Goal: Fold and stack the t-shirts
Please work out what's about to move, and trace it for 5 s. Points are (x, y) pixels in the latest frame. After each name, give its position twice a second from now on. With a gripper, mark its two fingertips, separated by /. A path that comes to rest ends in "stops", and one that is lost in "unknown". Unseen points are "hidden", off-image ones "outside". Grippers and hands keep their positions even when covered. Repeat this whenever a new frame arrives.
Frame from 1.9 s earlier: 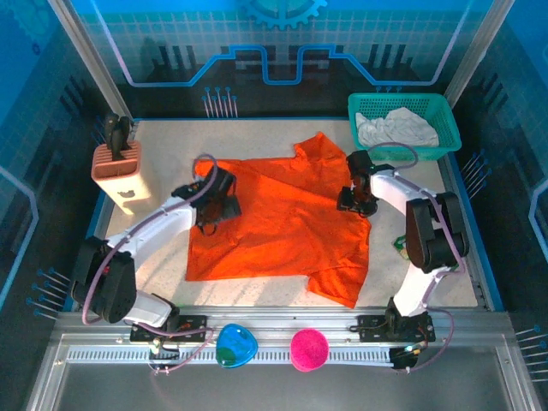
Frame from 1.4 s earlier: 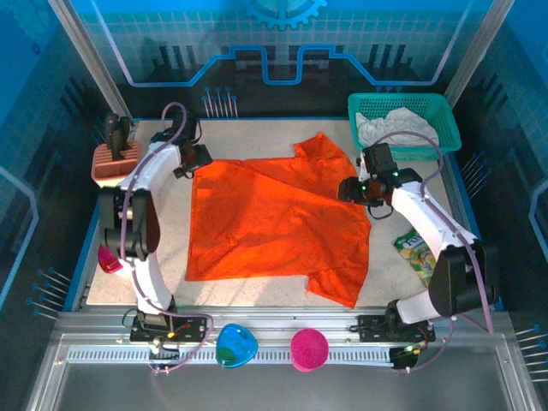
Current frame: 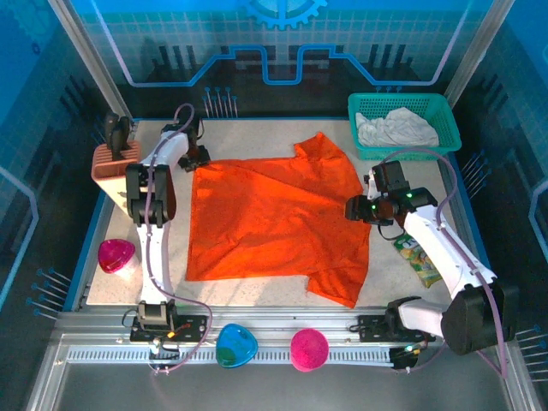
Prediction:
orange t-shirt: (284, 219) (284, 219) (285, 220) (285, 220) (286, 223) (282, 233) (280, 236) (279, 236) (279, 236) (281, 225) (281, 225)
robot's left gripper: (193, 166)/(200, 164) (198, 172)/(198, 172) (202, 174)/(202, 174) (205, 180)/(205, 180) (206, 179)/(206, 179) (205, 179)/(205, 179) (204, 181)/(205, 181) (203, 181)/(204, 181) (203, 180)/(204, 180) (205, 166)/(206, 166) (207, 166)/(207, 166)
robot's right gripper: (351, 212)/(368, 215) (339, 191)/(356, 195) (319, 153)/(334, 155) (323, 161)/(335, 161) (330, 167)/(331, 167) (314, 190)/(314, 190) (294, 206)/(307, 205) (322, 221)/(338, 222) (336, 254)/(339, 255) (340, 230)/(341, 231) (332, 174)/(350, 176)

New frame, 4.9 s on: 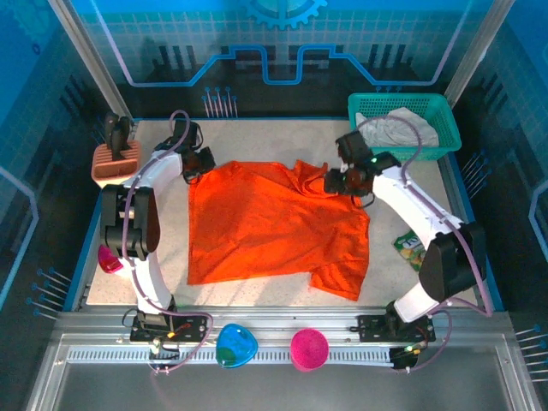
orange t-shirt: (281, 225) (281, 225) (281, 225) (279, 228) (278, 228) (278, 228) (278, 227) (278, 226) (278, 225) (309, 207) (320, 209)
robot's left gripper: (207, 166)/(207, 166) (207, 166)/(207, 166) (207, 169)/(207, 169) (207, 170)/(207, 170) (208, 171)/(208, 170) (208, 171)/(208, 171) (208, 172)/(209, 172) (208, 172)/(209, 172) (204, 165)/(205, 165) (172, 122)/(173, 122) (114, 154)/(117, 155)
robot's right gripper: (332, 186)/(348, 189) (320, 178)/(335, 180) (326, 188)/(327, 188) (306, 226)/(311, 226) (320, 197)/(335, 201) (324, 187)/(330, 190) (321, 186)/(331, 190) (323, 185)/(327, 187) (331, 156)/(332, 156) (387, 135)/(387, 135) (472, 159)/(473, 159)

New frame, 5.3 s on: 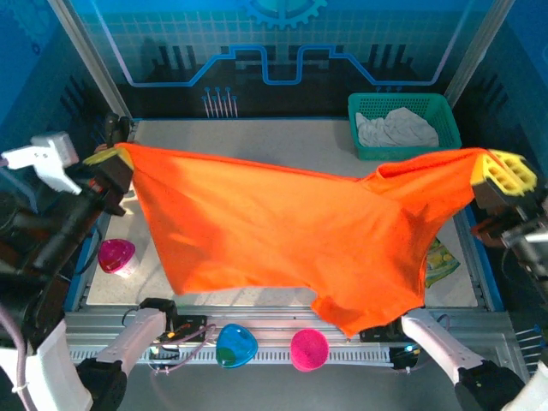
orange t-shirt: (311, 227) (291, 211) (286, 196) (285, 192) (285, 193) (285, 198) (285, 202) (284, 207) stops
robot's left gripper: (119, 149)/(122, 149) (173, 120)/(175, 120) (195, 140)/(196, 140) (195, 141)/(195, 140) (191, 152)/(191, 152) (190, 166)/(191, 166) (191, 174)/(203, 171) (187, 173)/(202, 169) (179, 167)/(197, 163) (167, 184)/(184, 177) (176, 244)/(191, 234)
robot's right gripper: (480, 145)/(481, 144) (365, 76)/(366, 76) (322, 107)/(323, 107) (325, 108)/(325, 108) (332, 118)/(333, 118) (339, 137)/(340, 137) (341, 156)/(342, 156) (341, 168)/(342, 168) (336, 180)/(347, 178) (311, 172)/(319, 171) (314, 175)/(324, 172)

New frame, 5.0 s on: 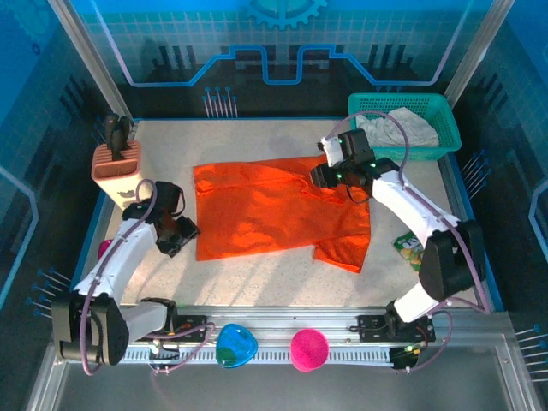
orange t-shirt: (284, 208) (284, 208) (284, 208) (284, 208) (284, 208) (284, 207) (284, 207) (286, 209) (284, 206) (281, 201) (278, 195)
robot's left gripper: (178, 246)/(192, 236) (192, 255)/(205, 247) (194, 258)/(205, 251) (201, 249)/(201, 249) (200, 236)/(200, 236) (200, 239)/(200, 239) (199, 236)/(200, 236) (195, 236)/(195, 236) (191, 239)/(191, 239) (186, 224)/(187, 223) (187, 214)/(187, 214)
robot's right gripper: (315, 175)/(325, 172) (323, 182)/(334, 178) (330, 185)/(342, 182) (337, 183)/(349, 179) (342, 211)/(352, 194) (364, 277)/(360, 261) (354, 278)/(350, 265) (353, 273)/(353, 272) (351, 238)/(351, 238) (348, 194)/(348, 193) (342, 185)/(342, 184)

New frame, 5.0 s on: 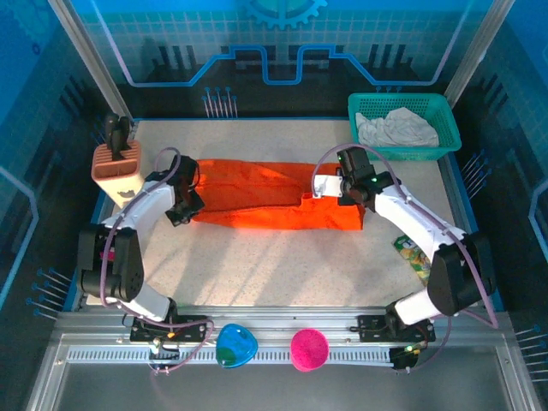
orange t-shirt: (278, 195) (278, 195) (278, 195) (277, 195) (277, 195) (277, 195) (276, 195) (276, 194) (274, 192) (262, 196) (263, 207)
robot's left gripper: (187, 214)/(187, 214) (189, 217)/(190, 217) (182, 217)/(195, 212) (166, 201)/(187, 192) (200, 230)/(200, 230) (200, 213)/(200, 213) (195, 201)/(196, 201) (196, 170)/(202, 169) (213, 176)/(216, 176) (203, 206)/(206, 206) (231, 244)/(236, 243)
robot's right gripper: (342, 185)/(342, 184) (337, 180)/(337, 180) (334, 180)/(335, 177) (337, 168)/(347, 162) (339, 180)/(345, 179) (348, 185)/(355, 184) (354, 194)/(362, 194) (339, 218)/(344, 220) (333, 216)/(337, 217) (326, 185)/(330, 186) (313, 162)/(317, 162)

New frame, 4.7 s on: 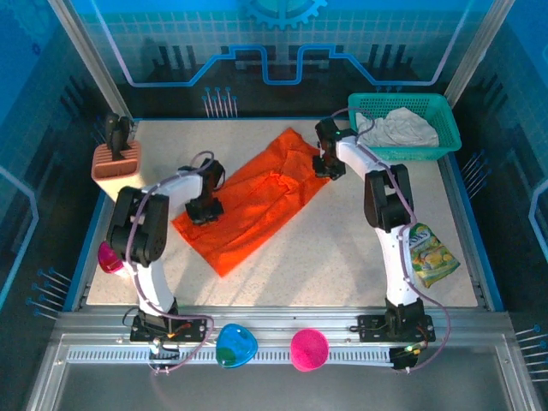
orange t-shirt: (254, 200) (268, 211) (271, 211) (274, 210) (279, 208) stops
robot's left gripper: (204, 222)/(208, 221) (235, 238)/(243, 237) (221, 237)/(230, 234) (228, 255)/(235, 252) (248, 257)/(256, 254) (228, 201)/(259, 199) (228, 174)/(250, 202) (238, 253)/(233, 282) (244, 261)/(239, 286) (248, 259)/(245, 278) (252, 267)/(252, 267)
robot's right gripper: (322, 176)/(326, 176) (312, 159)/(316, 159) (315, 176)/(319, 177) (300, 197)/(304, 198) (305, 184)/(309, 184) (306, 158)/(315, 156) (333, 223)/(349, 198) (321, 279)/(322, 254) (314, 284)/(314, 261) (314, 285)/(315, 267) (312, 274)/(312, 273)

